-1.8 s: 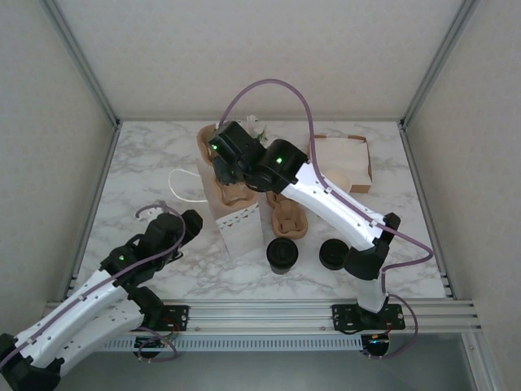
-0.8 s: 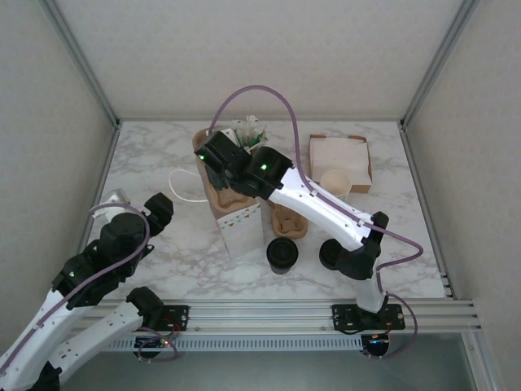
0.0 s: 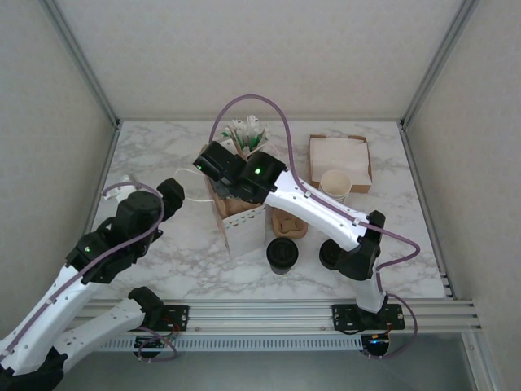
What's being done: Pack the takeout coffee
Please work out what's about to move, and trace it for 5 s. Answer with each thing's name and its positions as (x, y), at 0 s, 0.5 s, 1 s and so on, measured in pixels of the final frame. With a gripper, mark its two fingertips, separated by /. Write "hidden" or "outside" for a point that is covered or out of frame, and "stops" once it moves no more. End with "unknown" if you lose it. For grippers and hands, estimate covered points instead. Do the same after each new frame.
brown pulp cup carrier: (230, 182) (229, 185) (228, 187) (228, 187) (230, 187) (228, 191) (229, 194) (229, 200) hidden hidden hidden
robot's left gripper: (146, 202)/(171, 183) (153, 200)/(176, 182) (152, 200)/(175, 182) (141, 199)/(161, 180) (177, 194)/(187, 186) (179, 191)/(179, 191) (179, 193)/(179, 193) (180, 195)/(180, 195) (180, 195)/(180, 195) (176, 198)/(176, 197) (174, 198)/(174, 198)
robot's right gripper: (225, 179)/(235, 176) (226, 183)/(235, 179) (224, 183)/(233, 180) (224, 181)/(233, 178) (226, 182)/(235, 179) (226, 187)/(235, 184) (228, 192)/(237, 189) (229, 198)/(237, 195) (230, 204)/(238, 200) (230, 211)/(240, 206) (228, 211)/(239, 207)

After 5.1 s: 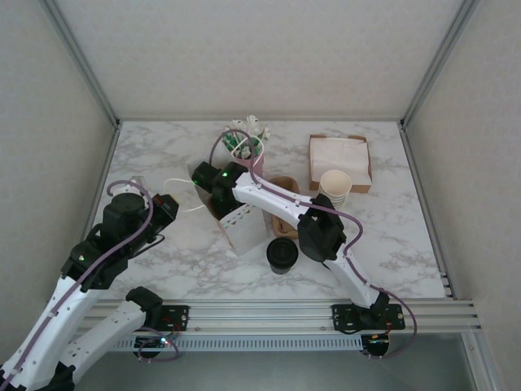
robot's right gripper: (229, 212)/(239, 208) (230, 218)/(241, 213) (222, 213)/(242, 206) (208, 192)/(235, 185) (234, 174)/(266, 163) (271, 224)/(302, 217) (270, 255)/(295, 251) (274, 254)/(298, 239) (276, 260)/(293, 239) stops

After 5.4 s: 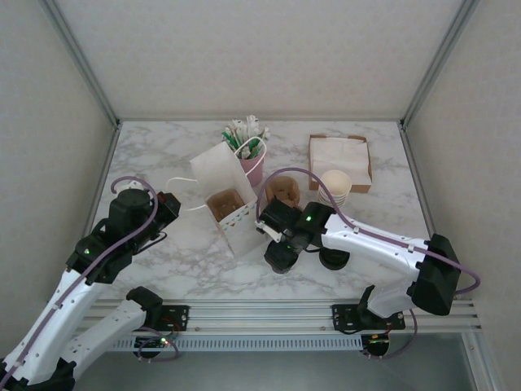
white paper bag with handles: (229, 199) (229, 199) (229, 199) (229, 199) (230, 199) (230, 199) (229, 200) (226, 202) (232, 202) (231, 202) (236, 207)
black lidded coffee cup: (282, 255) (284, 255) (286, 255) (287, 256) (288, 244) (282, 224) (275, 204) (259, 187) (253, 178) (234, 180) (230, 190)
robot's left gripper: (175, 198)/(175, 198) (175, 198)/(175, 198) (174, 199)/(174, 199) (174, 199)/(174, 199) (177, 200)/(177, 200) (179, 198)/(179, 198) (168, 201)/(184, 188) (137, 185)/(162, 167) (145, 162)/(162, 147) (181, 169)/(193, 158) (200, 179)/(212, 170)
robot's right gripper: (275, 259)/(290, 242) (274, 260)/(290, 244) (277, 256)/(295, 245) (279, 255)/(298, 248) (278, 242)/(299, 235) (283, 223)/(305, 215) (272, 201)/(295, 192) (255, 183)/(277, 172) (258, 179)/(281, 168) (228, 185)/(249, 171) (227, 188)/(246, 176)

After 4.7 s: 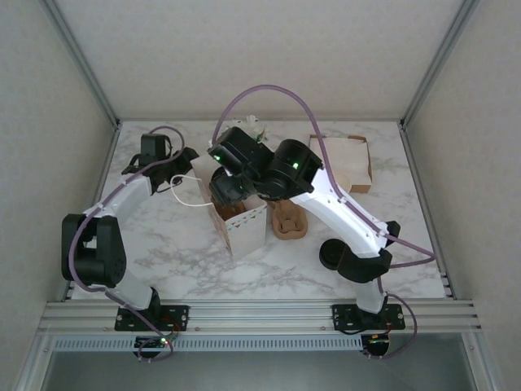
white paper bag with handles: (231, 203) (239, 210) (246, 226) (245, 228) (244, 228) (243, 228) (243, 228) stops
brown pulp cup carrier: (234, 218) (240, 223) (247, 235) (247, 237) (247, 237) (247, 237) (247, 237) (247, 237) (246, 235) stops
black lidded coffee cup: (226, 184) (233, 194) (243, 208) (243, 215) (242, 219) (242, 223) (238, 224) (237, 224) (237, 222) stops
robot's left gripper: (190, 170)/(201, 160) (202, 189)/(214, 180) (198, 208)/(210, 199) (189, 213)/(203, 204) (185, 215)/(197, 205) (188, 215)/(198, 206) stops
robot's right gripper: (222, 188)/(242, 175) (228, 192)/(247, 180) (236, 205)/(254, 192) (235, 212)/(253, 200) (234, 218)/(251, 205) (235, 223)/(250, 210) (230, 225)/(245, 211) (229, 224)/(244, 211) (229, 222)/(244, 209) stops

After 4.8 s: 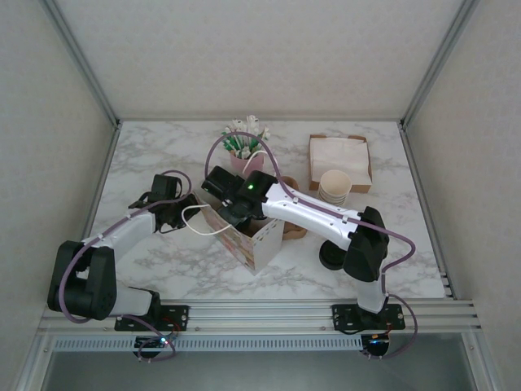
robot's left gripper: (190, 216)/(201, 207) (190, 216)/(201, 207) (190, 216)/(201, 207) (190, 216)/(201, 207) (190, 216)/(201, 207) (190, 216)/(201, 207) (190, 216)/(201, 207) (190, 219)/(200, 211) (188, 221)/(193, 215) (192, 231)/(196, 226) (199, 244)/(203, 240)
robot's right gripper: (229, 218)/(243, 205) (227, 217)/(242, 204) (223, 218)/(238, 205) (223, 220)/(237, 207) (227, 210)/(242, 197) (229, 217)/(244, 204) (230, 216)/(245, 205) (228, 215)/(245, 204) (228, 221)/(244, 211) (228, 222)/(245, 212) (228, 225)/(245, 216)

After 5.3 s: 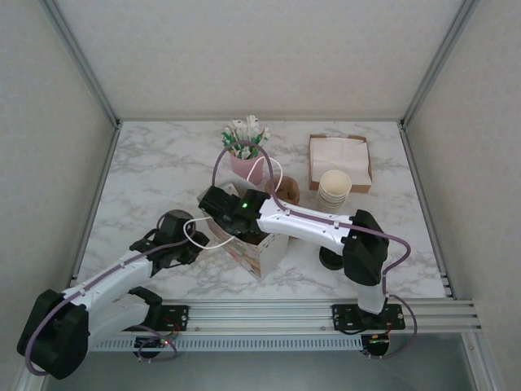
robot's left gripper: (202, 245)/(206, 241) (202, 243)/(205, 239) (202, 243)/(205, 239) (201, 242)/(205, 238) (200, 240)/(203, 237) (194, 234)/(197, 231) (178, 219)/(183, 216) (171, 210)/(179, 204) (169, 202)/(183, 193) (187, 188)/(203, 182) (207, 196)/(213, 195)
robot's right gripper: (229, 227)/(246, 219) (227, 225)/(244, 216) (227, 225)/(244, 216) (227, 225)/(245, 217) (227, 227)/(244, 218) (225, 211)/(243, 202) (231, 209)/(250, 199) (232, 223)/(250, 213) stops

